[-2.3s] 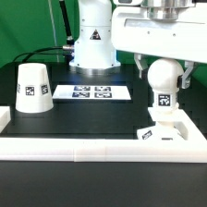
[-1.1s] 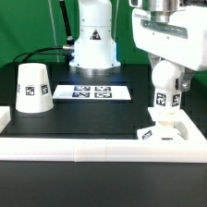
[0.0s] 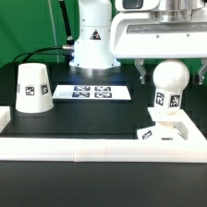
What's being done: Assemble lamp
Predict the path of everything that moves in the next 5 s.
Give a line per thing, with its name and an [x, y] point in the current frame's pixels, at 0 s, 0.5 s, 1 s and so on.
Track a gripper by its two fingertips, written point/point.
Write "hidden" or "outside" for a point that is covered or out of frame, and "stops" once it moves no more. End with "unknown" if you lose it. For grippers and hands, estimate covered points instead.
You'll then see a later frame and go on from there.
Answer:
gripper: [150, 83]/[193, 84] [152, 86]/[191, 81] [158, 87]/[188, 80] [161, 88]/[182, 79] [162, 88]/[179, 80] [158, 87]/[183, 81] [152, 86]/[186, 83] [152, 84]/[187, 85] [157, 83]/[189, 88] [161, 82]/[184, 89] [166, 81]/[180, 89]

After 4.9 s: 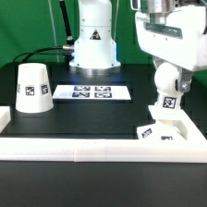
gripper: [165, 81]/[181, 89] [168, 80]/[182, 90] [160, 81]/[188, 89] [156, 83]/[194, 87] [151, 86]/[193, 86] [152, 89]/[189, 83] [158, 90]/[185, 82] [163, 92]/[180, 82] [165, 91]/[177, 83] [160, 91]/[178, 83] [154, 89]/[184, 85]

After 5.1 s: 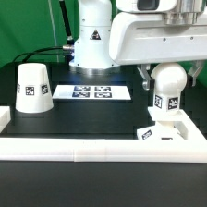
gripper: [153, 88]/[185, 86] [150, 86]/[186, 88] [152, 84]/[185, 90] [157, 83]/[182, 91] [163, 82]/[179, 91] [159, 81]/[184, 92] [153, 83]/[192, 89] [147, 86]/[190, 86] [149, 89]/[189, 84] [152, 91]/[184, 83] [157, 92]/[178, 82]

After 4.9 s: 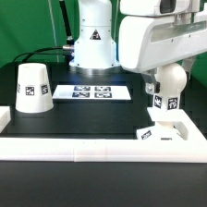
white lamp bulb: [168, 87] [167, 87] [167, 87] [168, 87] [168, 86] [163, 84] [160, 84] stops
white lamp base: [163, 131] [163, 131] [163, 131] [163, 131] [161, 129] [156, 128] [154, 128] stops
gripper: [156, 92]/[180, 82] [162, 92]/[174, 81] [164, 91]/[172, 82] [159, 90]/[177, 83] [154, 87]/[183, 84] [146, 83]/[182, 84] [145, 82]/[186, 83] [145, 70]/[185, 69] [121, 48]/[163, 48] [110, 50]/[152, 50] [105, 54]/[145, 54]

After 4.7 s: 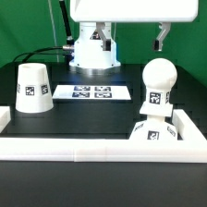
gripper: [110, 50]/[152, 50] [92, 53]/[131, 54] [56, 62]/[93, 63] [54, 63]/[90, 64] [52, 63]/[86, 63] [37, 59]/[69, 60] [29, 60]/[61, 61] [31, 66]/[63, 67] [32, 67]/[63, 68] [36, 71]/[62, 72] [47, 72]/[52, 72]

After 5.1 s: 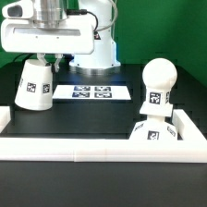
white lampshade: [36, 86] [37, 85] [52, 77] [68, 69] [79, 64] [90, 59] [97, 51] [106, 42] [124, 31] [137, 24] [144, 22]
gripper: [47, 71]/[52, 72] [50, 71]/[52, 71] [64, 63]/[66, 63] [83, 53]/[85, 52] [86, 53]/[88, 53] [102, 46]/[104, 46] [120, 22]/[122, 22] [120, 24]/[123, 24] [145, 9]/[148, 9] outside [162, 1]/[164, 1]

